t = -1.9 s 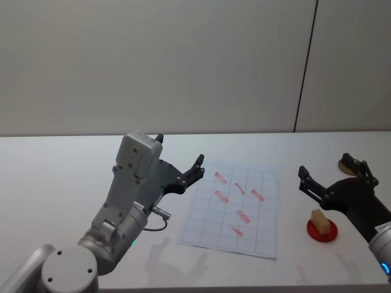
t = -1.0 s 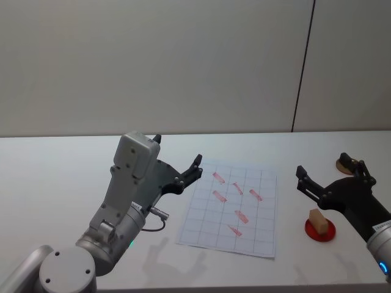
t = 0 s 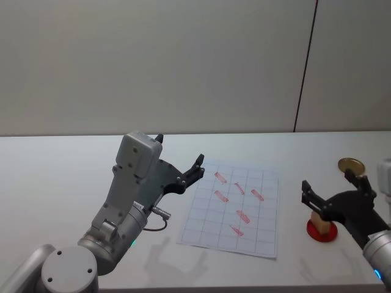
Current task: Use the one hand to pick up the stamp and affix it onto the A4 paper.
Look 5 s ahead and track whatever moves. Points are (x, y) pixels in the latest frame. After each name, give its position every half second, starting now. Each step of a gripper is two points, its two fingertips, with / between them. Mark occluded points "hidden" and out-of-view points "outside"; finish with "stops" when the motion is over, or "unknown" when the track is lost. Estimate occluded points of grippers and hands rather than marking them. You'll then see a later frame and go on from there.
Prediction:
right gripper: (304, 181)/(348, 171) (310, 198)/(352, 189) (316, 206)/(357, 197) (316, 208)/(357, 199) (310, 211)/(347, 203) (309, 212)/(337, 206) (313, 213)/(331, 209) (319, 214)/(329, 211) (321, 214)/(331, 211) (323, 216)/(334, 213) (326, 215)/(337, 212)

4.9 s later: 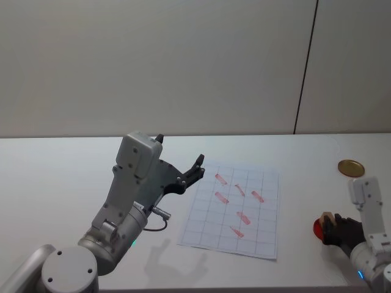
wooden block stamp: (327, 223) (326, 213) (304, 206) (283, 199) (269, 196) (261, 198) (258, 202) (257, 206) (257, 208) stops
right gripper: (326, 217)/(337, 214) (324, 207)/(335, 204) (302, 200)/(314, 197) (281, 194)/(292, 190) (267, 191)/(277, 187) (258, 193)/(268, 188) (254, 197)/(264, 193) (254, 201)/(263, 196) (253, 204)/(262, 199) stops

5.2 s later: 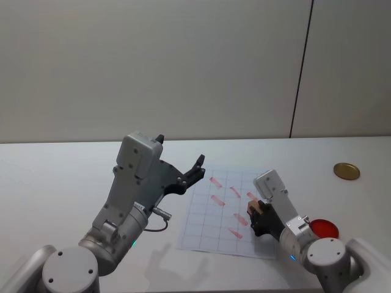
wooden block stamp: (255, 211) (254, 212) (255, 209) (260, 187) (282, 181) (303, 175) (327, 190) (333, 210) (327, 218) stops
round red ink pad: (323, 231) (323, 231) (324, 228) (331, 224) (328, 225) stops
grid paper with red marks: (229, 212) (227, 214) (227, 210) (232, 204) (230, 205) stops
right gripper: (252, 207)/(260, 201) (250, 209)/(258, 203) (251, 206)/(260, 200) (257, 183)/(267, 178) (278, 177)/(289, 172) (300, 171)/(311, 166) (324, 186)/(335, 182) (330, 205)/(342, 201) (325, 213)/(335, 209) (316, 213)/(337, 206) (308, 212)/(342, 202)

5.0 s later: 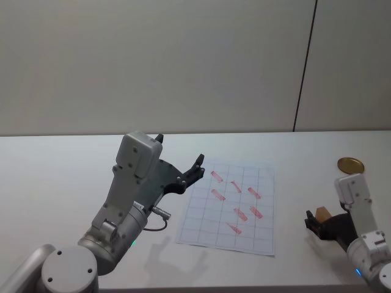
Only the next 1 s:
right gripper: (308, 212)/(342, 202) (310, 197)/(349, 186) (314, 186)/(356, 175)

